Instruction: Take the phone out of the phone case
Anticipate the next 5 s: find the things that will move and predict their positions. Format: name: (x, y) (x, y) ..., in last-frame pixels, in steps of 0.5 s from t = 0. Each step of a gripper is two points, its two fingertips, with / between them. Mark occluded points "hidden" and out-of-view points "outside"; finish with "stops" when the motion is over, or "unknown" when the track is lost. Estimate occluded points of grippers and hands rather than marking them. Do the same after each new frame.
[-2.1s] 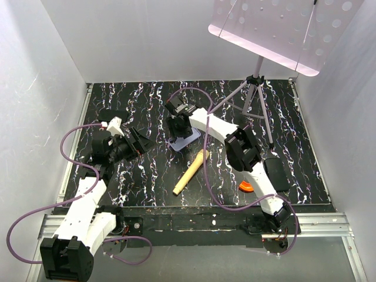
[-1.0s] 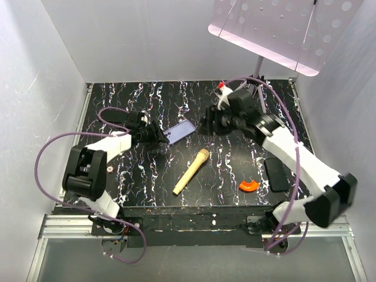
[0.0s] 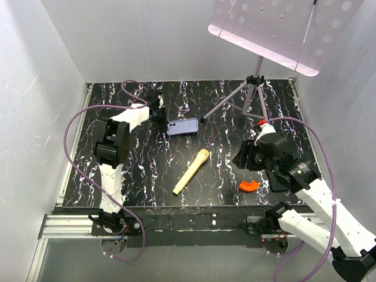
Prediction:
dark phone with teal edge: (277, 174) (277, 174) (277, 174) (277, 174) (277, 174) (276, 174) (270, 173) (264, 171) (262, 171) (265, 170) (268, 162)
black phone case: (277, 174) (277, 174) (277, 174) (277, 174) (277, 174) (276, 174) (270, 173) (264, 171) (262, 171) (265, 170) (268, 162)
orange curved piece: (249, 186) (249, 186) (249, 186) (249, 186) (249, 186) (249, 186) (247, 186) (242, 186) stops
robot's left gripper: (167, 129)/(167, 129) (159, 126)/(163, 125) (152, 114)/(166, 111) (167, 103)/(181, 102) (163, 102)/(175, 97) (160, 99)/(172, 93) (160, 99)/(171, 92) (160, 100)/(171, 93) (159, 100)/(170, 92) (160, 101)/(170, 93) (161, 107)/(172, 99)
robot's right gripper: (233, 160)/(246, 160) (231, 162)/(244, 163) (255, 148)/(266, 159) (282, 151)/(292, 167) (281, 154)/(292, 170) (278, 159)/(289, 175) (260, 161)/(272, 176) (258, 165)/(274, 178) (255, 167)/(270, 176) (262, 166)/(276, 174) (268, 155)/(282, 164)

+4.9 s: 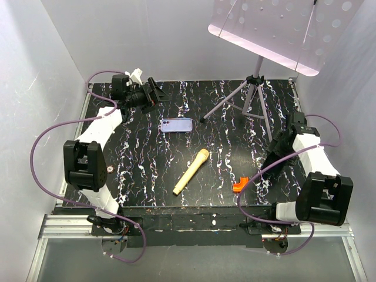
dark phone with teal edge: (271, 163) (249, 157) (224, 158) (215, 161) (214, 163) (197, 154) (196, 146) (196, 151) (197, 157) (200, 147) (201, 147)
black phone case: (271, 163) (249, 157) (224, 158) (215, 161) (214, 163) (197, 154) (196, 146) (196, 151) (197, 157) (200, 147) (201, 147)
robot's left gripper: (161, 106)/(171, 99) (198, 122)/(205, 118) (203, 136)/(209, 135) (204, 144)/(211, 144) (214, 152)/(217, 152) (198, 145)/(199, 145) (185, 127)/(186, 126) (199, 144)/(200, 144) (200, 150)/(200, 150) (190, 154)/(193, 154) (197, 159)/(197, 159)
robot's right gripper: (269, 155)/(284, 163) (245, 155)/(259, 160) (218, 158)/(231, 158) (209, 162)/(221, 160) (207, 163)/(220, 161) (204, 163)/(219, 161) (200, 160)/(207, 159) (202, 164)/(204, 162) (196, 169)/(196, 169) (198, 159)/(198, 159) (201, 152)/(201, 153)

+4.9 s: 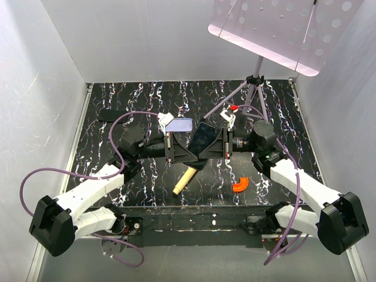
dark phone with teal edge: (201, 146) (201, 151) (205, 152) (207, 152) (213, 149) (215, 147) (217, 143) (216, 141) (216, 141) (223, 138) (221, 135)
black phone case: (201, 146) (201, 151) (205, 152) (207, 152) (213, 149) (215, 147) (217, 143) (216, 141) (216, 141) (223, 138) (221, 135)
robot's left gripper: (197, 158)/(197, 158) (198, 164)/(198, 164) (196, 166)/(197, 166) (197, 167)/(197, 168) (202, 169)/(201, 170) (204, 167)/(203, 169) (209, 161)/(208, 164) (207, 160)/(206, 163) (209, 138)/(209, 138) (192, 155)/(198, 164) (203, 149)/(203, 151)
robot's right gripper: (200, 154)/(200, 154) (204, 145)/(203, 145) (205, 142)/(205, 142) (207, 142)/(207, 143) (212, 139)/(211, 139) (213, 137)/(212, 137) (210, 132)/(209, 132) (207, 129)/(205, 129) (201, 125)/(200, 126) (212, 119)/(211, 120) (213, 116)/(212, 117)

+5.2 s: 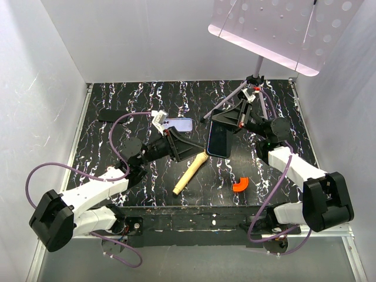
dark phone with teal edge: (220, 134) (221, 133) (222, 133) (224, 132) (222, 133) (214, 130) (209, 129) (207, 134) (213, 134) (217, 133) (217, 133)
black phone case: (220, 134) (221, 133) (222, 133) (224, 132) (222, 133) (214, 130) (209, 129) (207, 134) (213, 134) (217, 133) (217, 133)
robot's left gripper: (204, 146)/(204, 149) (208, 149)/(207, 150) (209, 150)/(209, 150) (212, 147)/(212, 148) (219, 148)/(219, 148) (208, 142)/(208, 142) (203, 132)/(204, 132) (198, 142)/(202, 145) (191, 159)/(193, 167) (203, 156)/(203, 155) (206, 153)/(206, 153)
robot's right gripper: (214, 116)/(212, 118) (213, 116)/(212, 118) (214, 116)/(212, 117) (216, 113)/(215, 114) (213, 115)/(212, 116) (204, 113)/(203, 114) (209, 105)/(207, 107) (202, 114)/(201, 117) (211, 113)/(210, 114) stops

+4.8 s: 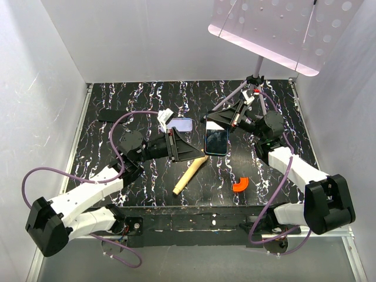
dark phone with teal edge: (217, 133) (217, 133) (214, 135) (210, 125) (207, 114) (203, 106) (201, 105) (197, 101) (197, 104) (182, 106) (133, 115)
black phone case: (217, 133) (217, 133) (214, 135) (210, 125) (207, 114) (203, 106) (201, 105) (197, 101) (198, 105) (223, 119) (225, 127)
robot's left gripper: (205, 154)/(205, 153) (208, 154)/(208, 153) (213, 151)/(214, 150) (211, 142)/(211, 142) (209, 130)/(209, 130) (206, 121)/(206, 121) (206, 120)/(206, 120) (203, 116)/(203, 116) (204, 119)/(204, 119) (193, 123)/(193, 123) (147, 116)/(147, 116)
robot's right gripper: (209, 115)/(209, 116) (209, 115)/(208, 116) (205, 118)/(205, 119) (207, 127)/(210, 130) (222, 137)/(224, 138) (217, 132)/(218, 132) (208, 129)/(209, 130) (205, 122)/(206, 123) (205, 114)/(206, 115) (226, 122)/(227, 123) (229, 134)/(230, 135)

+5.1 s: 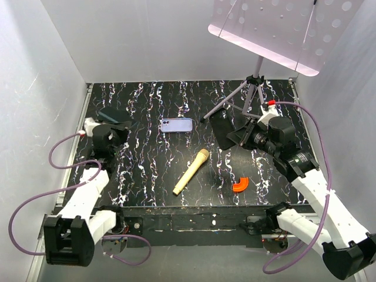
dark phone with teal edge: (117, 118) (111, 129) stops
black phone case: (223, 129) (223, 134) (223, 135) (221, 135) (208, 138) (197, 134) (193, 137) (189, 128) (180, 117) (176, 122) (175, 124)
robot's left gripper: (130, 123)/(130, 122) (117, 128)/(117, 128) (120, 132)/(120, 132) (119, 129)/(119, 128) (121, 135)/(121, 123) (132, 144)/(132, 129) (189, 145)/(189, 140) (190, 139)/(190, 139) (178, 123)/(178, 122) (174, 127)/(174, 127) (177, 132)/(178, 122)
robot's right gripper: (229, 135)/(231, 135) (230, 140)/(232, 140) (230, 140)/(232, 141) (230, 141)/(231, 141) (216, 143)/(218, 143) (203, 135)/(204, 136) (201, 141)/(202, 141) (202, 138)/(211, 140) (226, 138)/(242, 142) (227, 149)/(242, 152) (225, 151)/(240, 154)

